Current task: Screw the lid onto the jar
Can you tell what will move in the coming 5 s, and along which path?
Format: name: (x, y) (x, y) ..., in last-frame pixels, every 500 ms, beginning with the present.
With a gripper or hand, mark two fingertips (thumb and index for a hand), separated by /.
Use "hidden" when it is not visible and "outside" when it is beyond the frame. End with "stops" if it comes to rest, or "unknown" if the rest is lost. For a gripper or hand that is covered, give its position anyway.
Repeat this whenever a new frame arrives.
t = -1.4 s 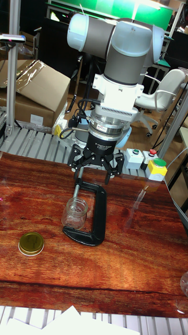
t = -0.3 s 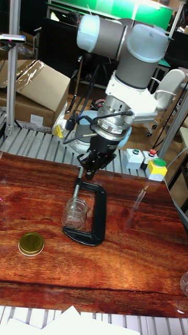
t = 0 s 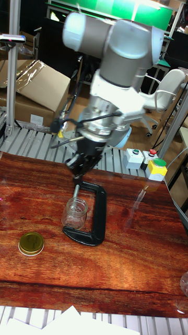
black two-finger gripper: (76, 184)/(78, 183) (70, 191)/(72, 189) (64, 197)/(66, 196) (63, 197)/(65, 195) (65, 191)/(67, 190) (65, 189)/(66, 187) (59, 196)/(61, 195) (52, 208)/(54, 206) (41, 220)/(43, 218) (37, 222)/(41, 218) (33, 224)/(39, 219)

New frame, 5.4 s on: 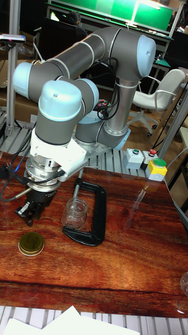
gold metal jar lid: (31, 244) (31, 244) (31, 244) (31, 244) (31, 244) (31, 244) (31, 244) (31, 244) (32, 243) (32, 242) (32, 239)
black two-finger gripper: (30, 226)/(37, 220) (28, 228)/(41, 217) (28, 236)/(41, 223) (28, 244)/(41, 228) (28, 248)/(41, 230) (28, 253)/(41, 232) (27, 256)/(40, 233) (27, 256)/(40, 233) (26, 255)/(39, 233) (25, 254)/(38, 233) (25, 251)/(38, 230)

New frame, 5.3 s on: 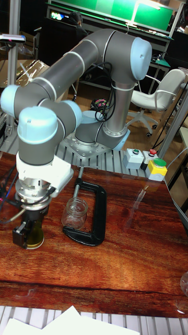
gold metal jar lid: (32, 237) (43, 222) (55, 207) (65, 194) (68, 193) (71, 192) (74, 192) (77, 192) (78, 196) (79, 200) (79, 202)
black two-finger gripper: (25, 248)/(38, 228) (35, 232)/(51, 214) (45, 215)/(63, 200) (54, 201)/(74, 188) (56, 199)/(78, 188) (59, 197)/(82, 189) (62, 196)/(85, 190) (65, 196)/(88, 191) (67, 200)/(88, 195) (68, 204)/(89, 198) (68, 206)/(88, 200)
human hand on the left: outside outside outside outside outside (186, 261)/(182, 264) (186, 260)/(182, 262) (184, 256)/(180, 258) (173, 239)/(168, 243) (162, 222)/(157, 228) (149, 214)/(143, 220)
human hand on the right: outside outside outside outside outside outside outside (168, 206)/(164, 207) (166, 207)/(161, 208) (163, 207)/(158, 209) (153, 208)/(147, 210)

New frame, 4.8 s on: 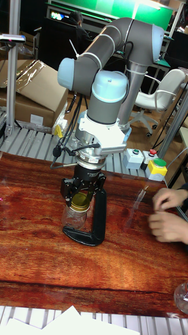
gold metal jar lid: (80, 202) (78, 202) (78, 203) (78, 204) (78, 205) (78, 205) stops
black two-finger gripper: (69, 206)/(89, 200) (68, 207)/(88, 200) (67, 207)/(87, 200) (67, 208)/(88, 201) (67, 209)/(88, 202) (67, 210)/(88, 202) (67, 211)/(89, 202) (67, 211)/(91, 202) (68, 209)/(91, 200) (69, 207)/(91, 198) (70, 205)/(91, 195)
human hand on the left: (156, 213)/(150, 218) (138, 217)/(134, 222) (121, 219)/(115, 224) (103, 216)/(91, 225) (92, 217)/(76, 224) (86, 218)/(69, 223) (86, 218)/(69, 223) (86, 218)/(69, 223) (86, 218)/(70, 221) (87, 218)/(71, 218) (87, 218)/(72, 216)
human hand on the right: (162, 207)/(156, 210) (141, 209)/(134, 211) (122, 208)/(115, 206) (107, 204)/(101, 195) (95, 207)/(89, 192) (87, 214)/(80, 196) stops

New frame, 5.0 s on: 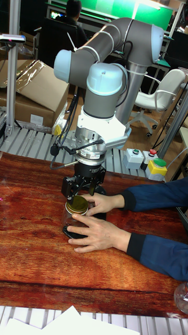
black two-finger gripper: (70, 205)/(91, 195) (71, 205)/(91, 196) (71, 205)/(91, 196) (71, 207)/(91, 198) (71, 208)/(91, 199) (71, 209)/(90, 199) (71, 209)/(90, 199) (70, 209)/(89, 199) (70, 209)/(88, 198) (70, 209)/(87, 198) (68, 210)/(85, 199)
human hand on the left: (87, 218)/(72, 216) (87, 218)/(72, 216) (87, 218)/(73, 215) (87, 218)/(74, 215) (87, 218)/(74, 215) (87, 218)/(74, 216) (87, 218)/(74, 216) (86, 218)/(73, 219) (85, 219)/(71, 223) (85, 219)/(70, 224) (85, 219)/(70, 224)

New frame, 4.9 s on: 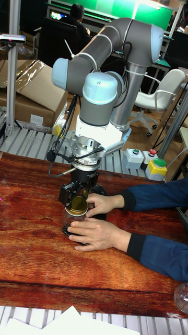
black two-finger gripper: (68, 210)/(85, 199) (68, 209)/(84, 198) (67, 209)/(84, 198) (68, 210)/(84, 199) (68, 211)/(85, 199) (68, 211)/(85, 200) (68, 211)/(85, 201) (67, 210)/(86, 201) (67, 210)/(86, 203) (67, 209)/(87, 204) (66, 209)/(87, 205)

